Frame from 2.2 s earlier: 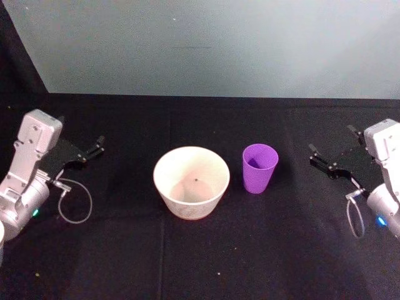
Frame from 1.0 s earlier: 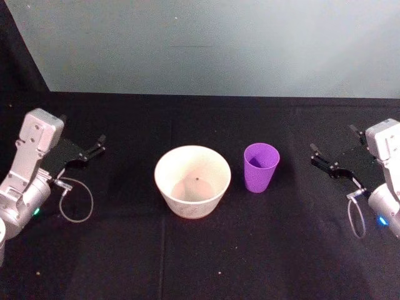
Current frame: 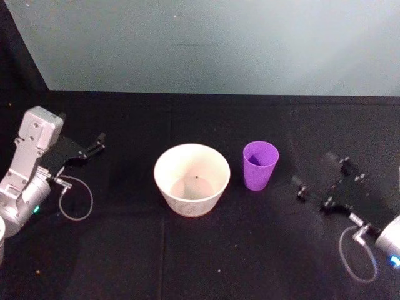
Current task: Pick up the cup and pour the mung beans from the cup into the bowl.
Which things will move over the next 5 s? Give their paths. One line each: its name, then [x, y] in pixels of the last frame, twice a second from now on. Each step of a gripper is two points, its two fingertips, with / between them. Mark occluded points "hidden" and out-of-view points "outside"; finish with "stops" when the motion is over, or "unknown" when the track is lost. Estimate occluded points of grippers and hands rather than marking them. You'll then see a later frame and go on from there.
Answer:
purple plastic cup: [259, 167] [259, 167] [259, 167] [259, 167] [259, 167] [259, 166] [267, 151] [289, 115] [304, 96] [305, 97] [306, 99]
robot's right gripper: [292, 181]/[325, 157] [268, 190]/[295, 165] [250, 174]/[277, 151] [244, 168]/[270, 146] [240, 166]/[266, 144] [242, 163]/[263, 145] [249, 151]/[269, 134] [273, 108]/[297, 90] [284, 92]/[308, 74] stops

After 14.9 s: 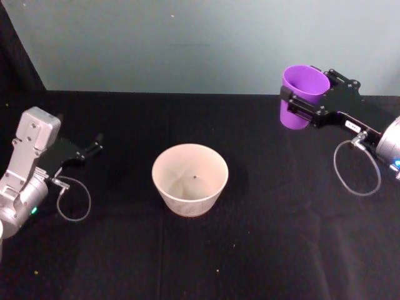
purple plastic cup: [302, 96] [302, 96] [302, 96] [296, 97] [269, 94] [242, 105] [233, 118] [233, 125] [229, 124] [226, 126] [226, 127]
mung beans: hidden hidden hidden hidden hidden [248, 112] [241, 122] [235, 132] [225, 134] [213, 148] [196, 181]
robot's right gripper: [284, 92]/[309, 73] [284, 92]/[309, 73] [284, 92]/[309, 73] [280, 90]/[305, 71] [251, 92]/[273, 70] [226, 115]/[241, 85] [221, 134]/[228, 102] [217, 142]/[216, 113] [212, 144]/[206, 118] [213, 145]/[202, 123] [214, 145]/[199, 126]

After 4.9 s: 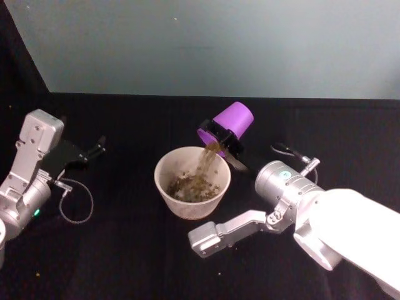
purple plastic cup: [226, 127] [227, 125] [242, 117] [272, 128] [269, 155] [267, 164] [267, 165] [267, 168] stops
mung beans: [197, 180] [193, 186] [190, 189] stops
robot's right gripper: [214, 145]/[200, 126] [216, 143]/[199, 129] [228, 132]/[222, 108] [257, 137]/[275, 110] [254, 154]/[273, 134] [253, 164]/[271, 146] [251, 165]/[274, 143] [262, 137]/[292, 112] [322, 121]/[364, 110] [335, 123]/[379, 114] [334, 123]/[378, 114]

